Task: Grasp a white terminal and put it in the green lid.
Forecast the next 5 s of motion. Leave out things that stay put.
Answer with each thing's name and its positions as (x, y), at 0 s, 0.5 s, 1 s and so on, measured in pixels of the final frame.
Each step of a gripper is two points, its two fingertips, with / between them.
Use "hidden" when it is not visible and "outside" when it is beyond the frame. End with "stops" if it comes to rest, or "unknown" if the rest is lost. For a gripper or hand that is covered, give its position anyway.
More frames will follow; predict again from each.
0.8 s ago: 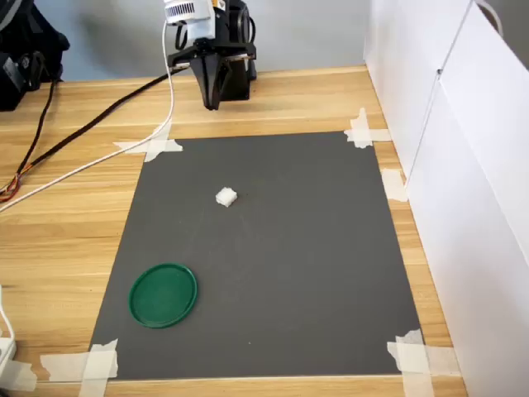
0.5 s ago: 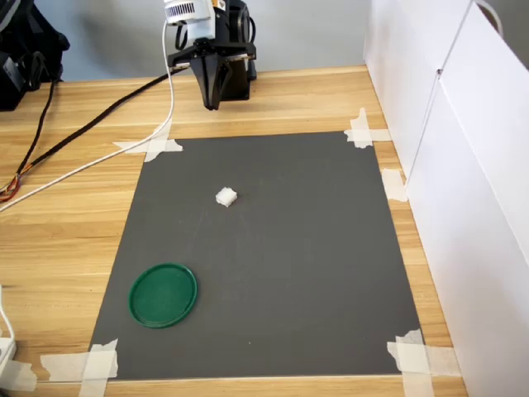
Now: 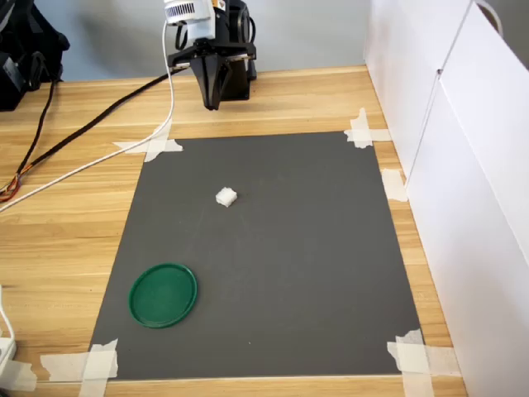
gripper: (214, 109)/(214, 109) (212, 100)/(212, 100) (198, 96)/(198, 96) (184, 128)/(184, 128) (201, 141)/(201, 141) (210, 145)/(208, 146) (232, 130)/(196, 161) (226, 151)/(190, 178) (235, 162)/(201, 188) (237, 178)/(204, 205) (236, 174)/(208, 204)

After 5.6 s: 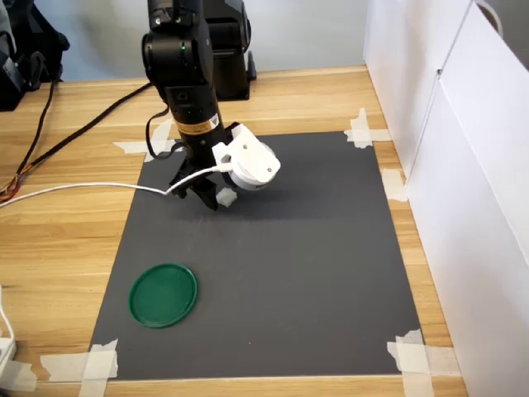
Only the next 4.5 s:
white terminal block: (226, 197) (226, 198) (219, 200) hidden hidden hidden (156, 289) stops
gripper: (234, 182)/(212, 206) (231, 189)/(215, 205) (226, 193)/(211, 208) (173, 226)/(150, 243) (164, 265)/(142, 281) (173, 265)/(143, 288) (171, 245)/(140, 265) (176, 158)/(176, 158) (199, 119)/(199, 119) (214, 107)/(214, 107)

